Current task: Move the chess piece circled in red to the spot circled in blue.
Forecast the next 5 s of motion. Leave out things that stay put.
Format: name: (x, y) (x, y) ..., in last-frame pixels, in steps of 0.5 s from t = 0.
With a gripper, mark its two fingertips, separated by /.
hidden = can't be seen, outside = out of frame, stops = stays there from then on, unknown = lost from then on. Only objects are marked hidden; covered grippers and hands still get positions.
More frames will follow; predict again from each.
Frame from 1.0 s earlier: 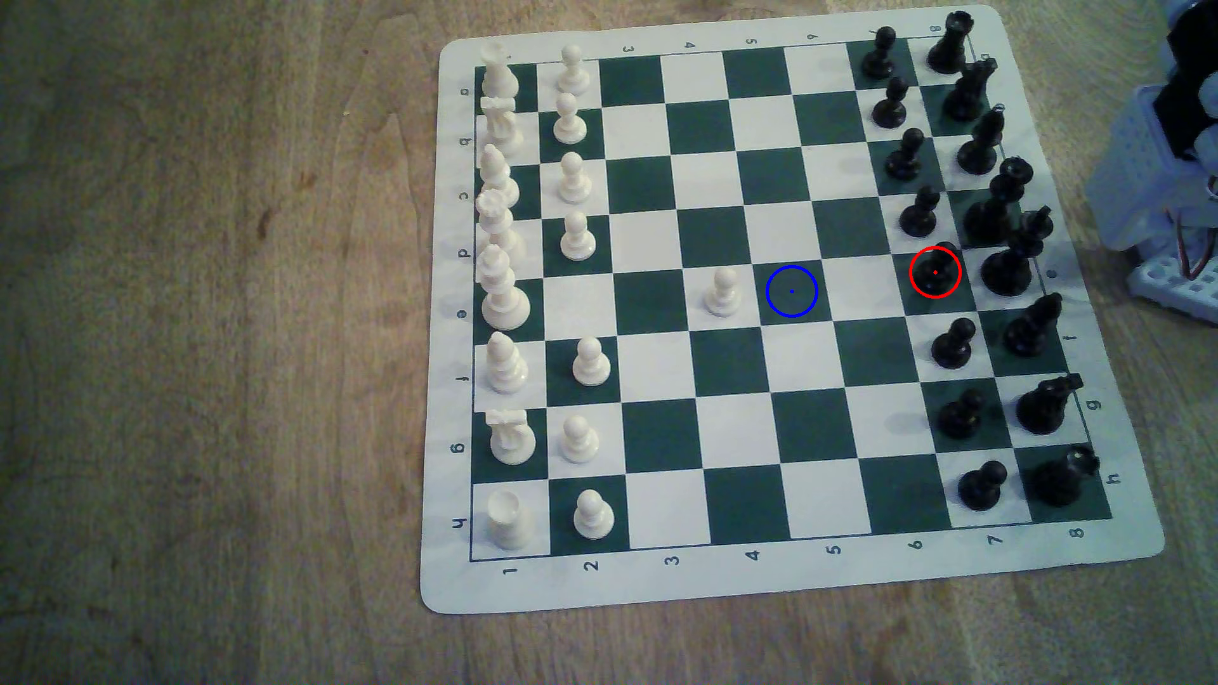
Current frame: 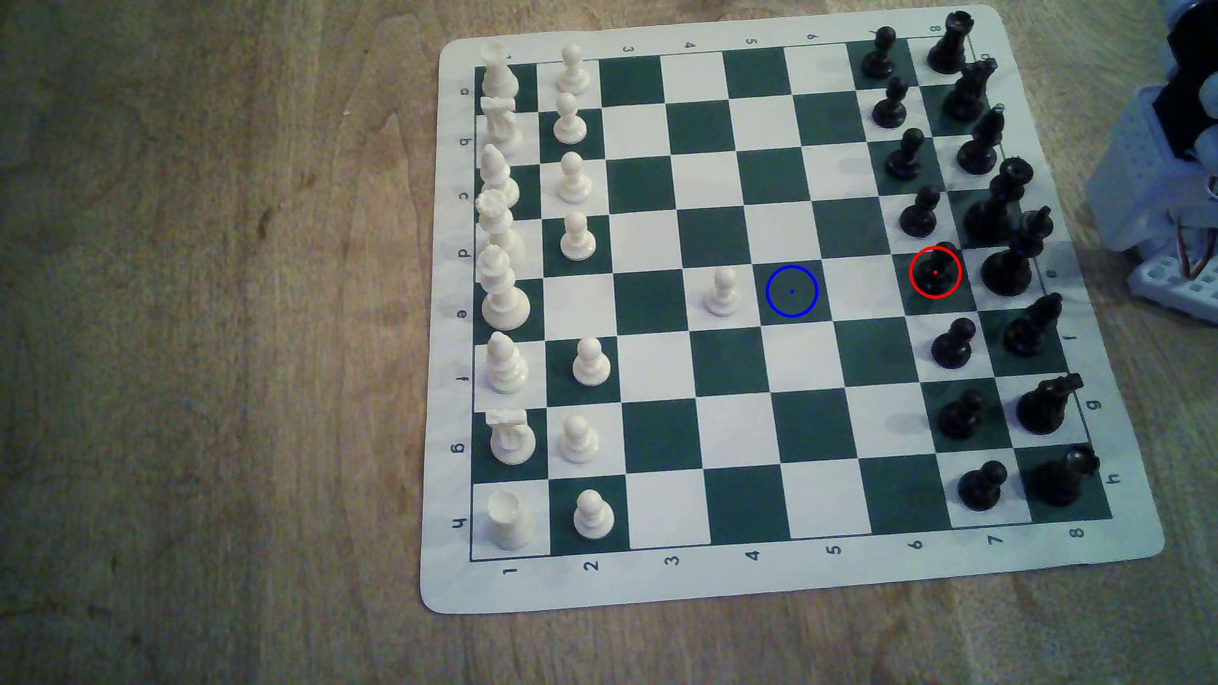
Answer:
black pawn: (936, 268) (936, 268) (936, 268) (936, 268) (936, 268) (936, 268) (936, 268) (935, 268) (933, 268) (930, 263) (927, 234)
gripper: outside outside outside (875, 5)/(880, 96) (962, 186)/(988, 242) (954, 224)/(977, 270) (944, 233)/(958, 262) (936, 253)/(948, 279) (934, 261)/(942, 279) (930, 266)/(935, 276) (942, 245)/(946, 255)

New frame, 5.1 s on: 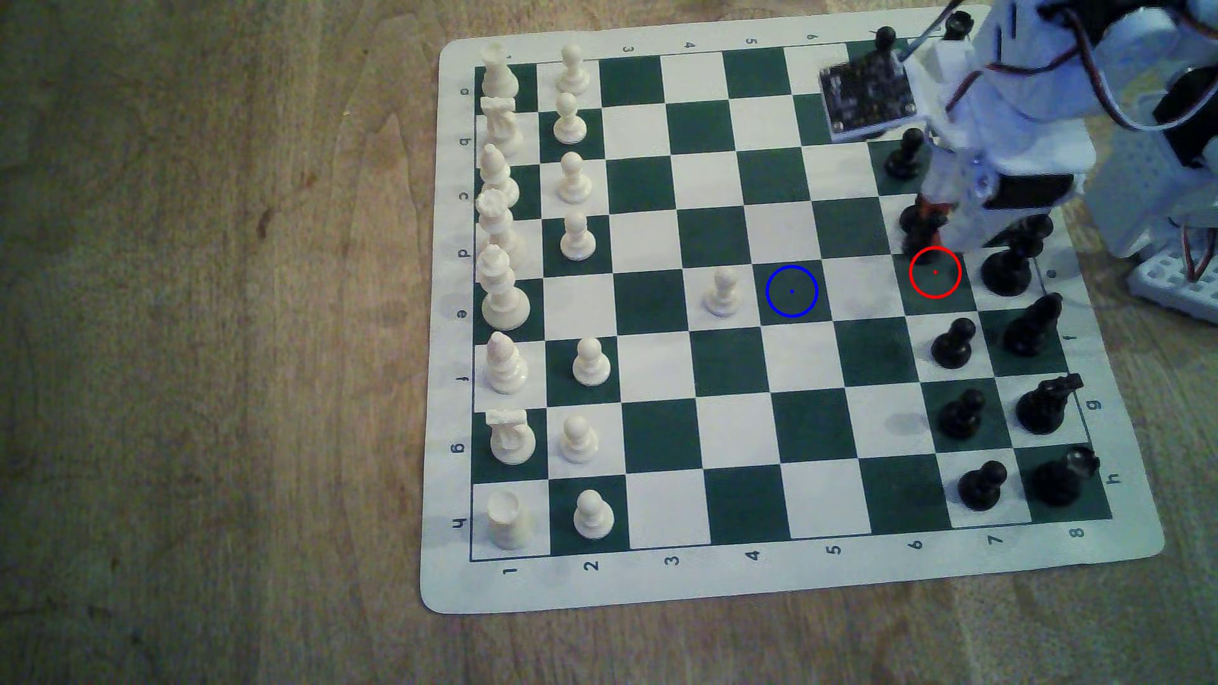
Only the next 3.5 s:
black pawn: (927, 228) (882, 203) (820, 241) (798, 281) stops
gripper: (927, 235)/(932, 246) (909, 184)/(914, 195) (820, 244)/(823, 254) (809, 279)/(812, 289) (802, 282)/(808, 300) (768, 239)/(784, 310) (800, 116)/(803, 128) (806, 81)/(806, 81)

